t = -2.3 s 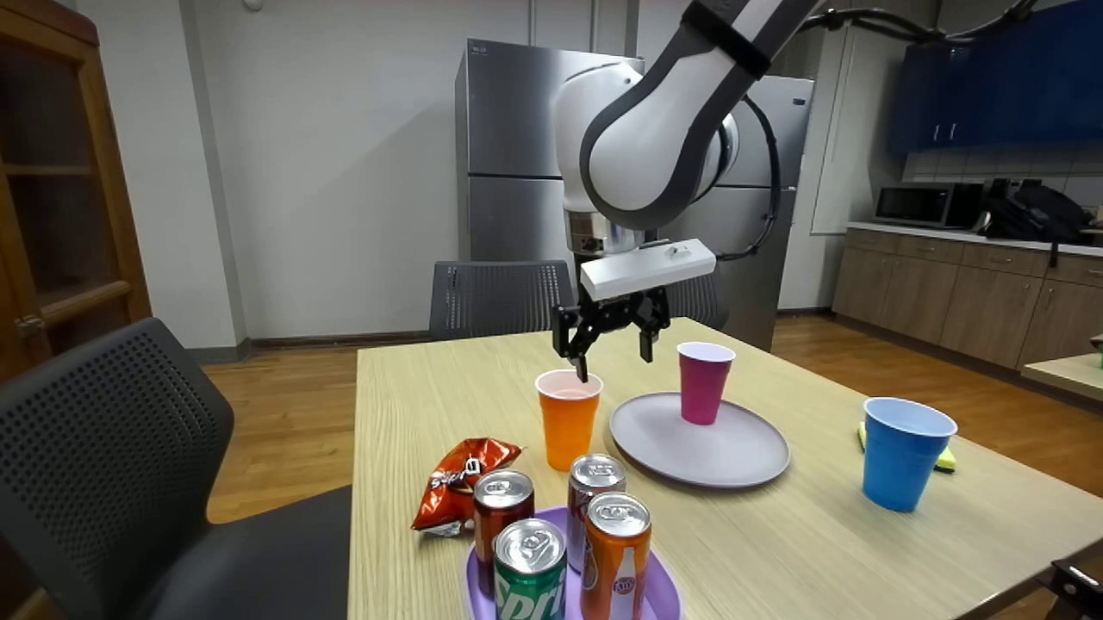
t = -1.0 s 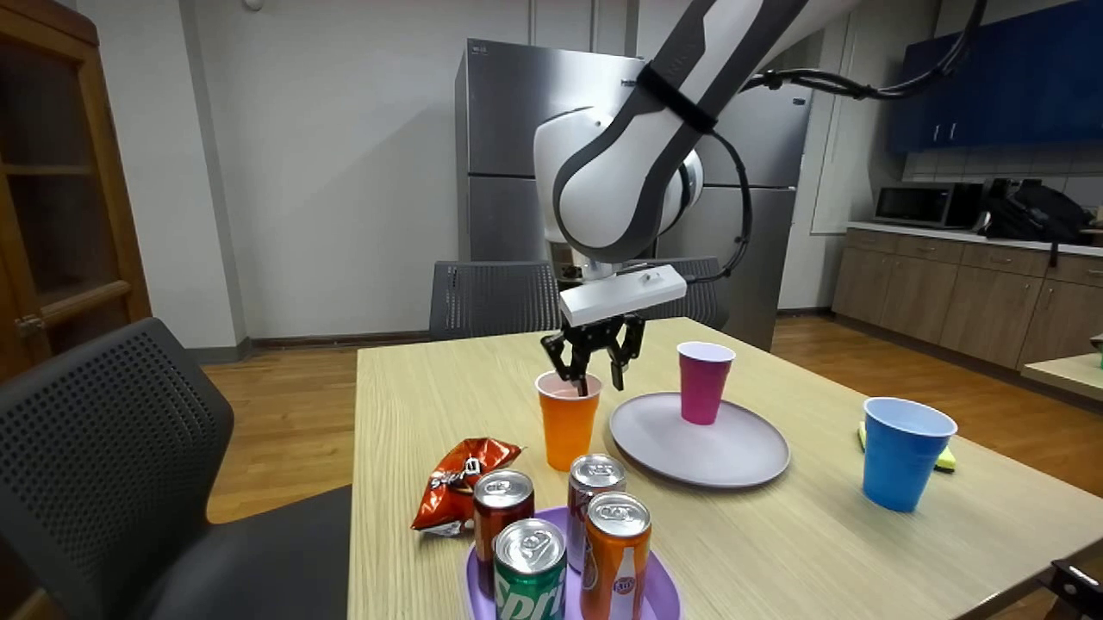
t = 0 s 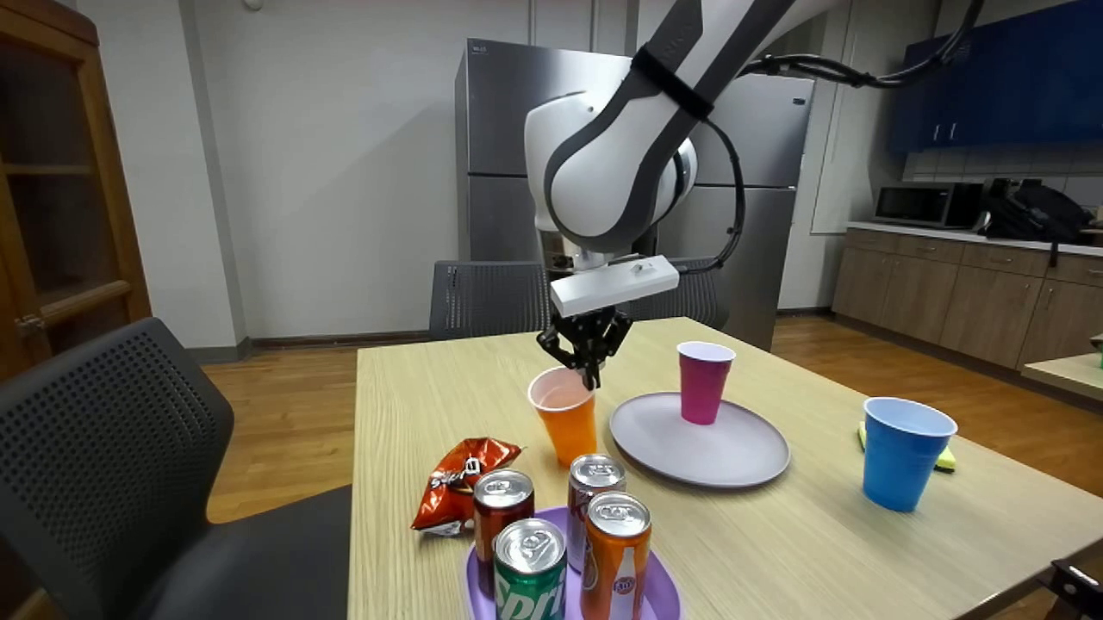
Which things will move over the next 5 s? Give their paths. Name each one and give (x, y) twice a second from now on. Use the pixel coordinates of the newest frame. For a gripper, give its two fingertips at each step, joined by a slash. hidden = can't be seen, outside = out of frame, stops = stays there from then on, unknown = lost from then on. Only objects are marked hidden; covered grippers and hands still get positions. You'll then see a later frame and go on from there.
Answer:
orange plastic cup: (565, 415) (589, 398) (627, 381) (650, 399) (655, 406) (660, 404) (658, 402) (657, 402) (661, 405) stops
gripper: (593, 386)/(590, 387) (613, 369)/(610, 370) (653, 351)/(650, 352) (677, 371)/(674, 372) (684, 378)/(681, 378) (691, 378)/(688, 378) (688, 376)/(685, 376) (687, 378)/(684, 378) (694, 374)/(672, 372) (711, 349)/(660, 345) (742, 326)/(689, 321)

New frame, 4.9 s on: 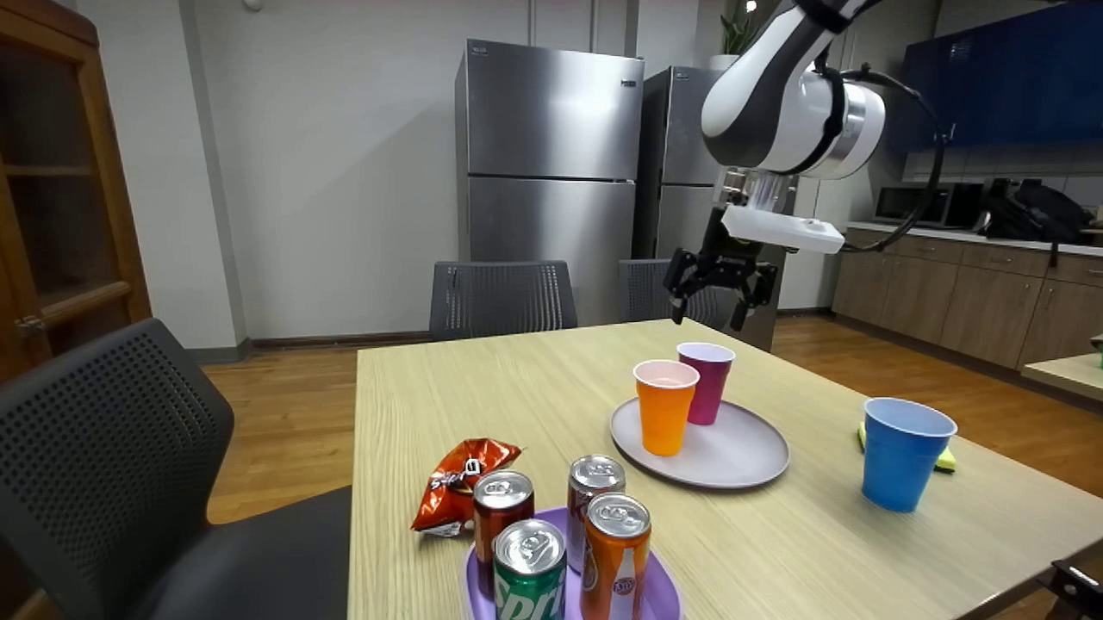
blue plastic cup: (903, 453) (903, 453) (903, 453) (903, 453) (903, 453) (903, 453) (903, 453) (902, 453) (896, 451) (884, 438) (870, 410)
gripper: (731, 329)/(678, 325) (780, 327)/(725, 324) (846, 345)/(787, 347) (898, 370)/(833, 375) (915, 382)/(846, 386) (914, 399)/(843, 406) (898, 416)/(829, 423) (881, 429)/(829, 436) (862, 436)/(850, 437) (860, 432)/(859, 433) (856, 400)/(854, 400)

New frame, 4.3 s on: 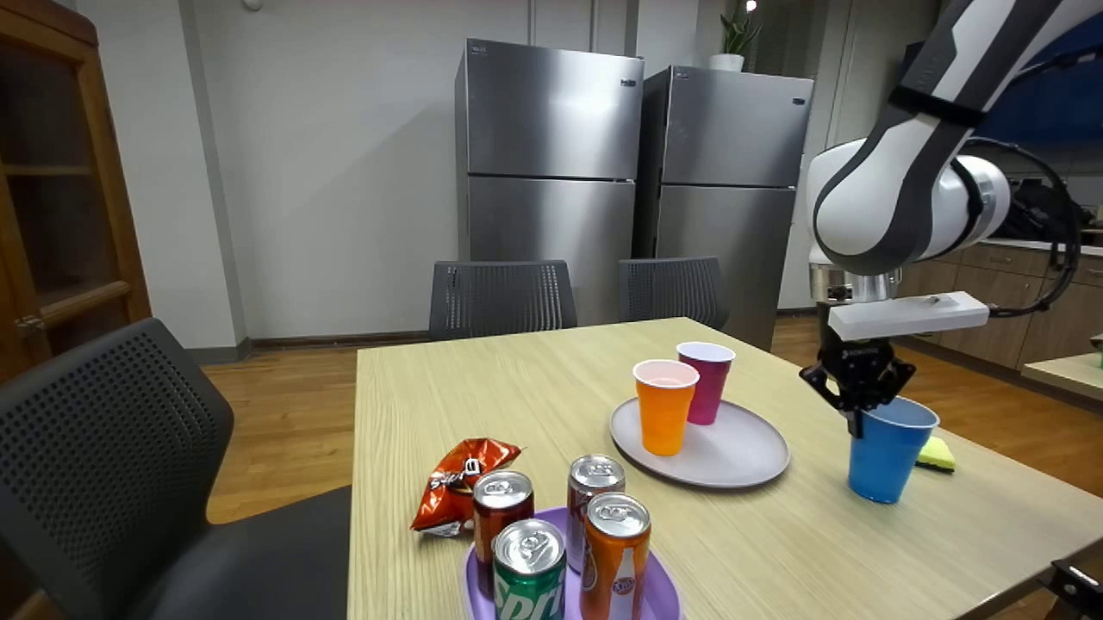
blue plastic cup: (889, 448) (875, 419) (860, 391) (822, 379) (788, 381) (775, 392) (762, 404) (753, 412) stops
gripper: (860, 435)/(859, 436) (859, 412)/(858, 412) (833, 382)/(832, 382) (796, 369)/(795, 370) (763, 373)/(762, 373) (739, 388)/(738, 389) (733, 398)/(732, 399) (739, 393)/(718, 400) (751, 368)/(702, 384) (751, 338)/(698, 352) (754, 314)/(697, 328)

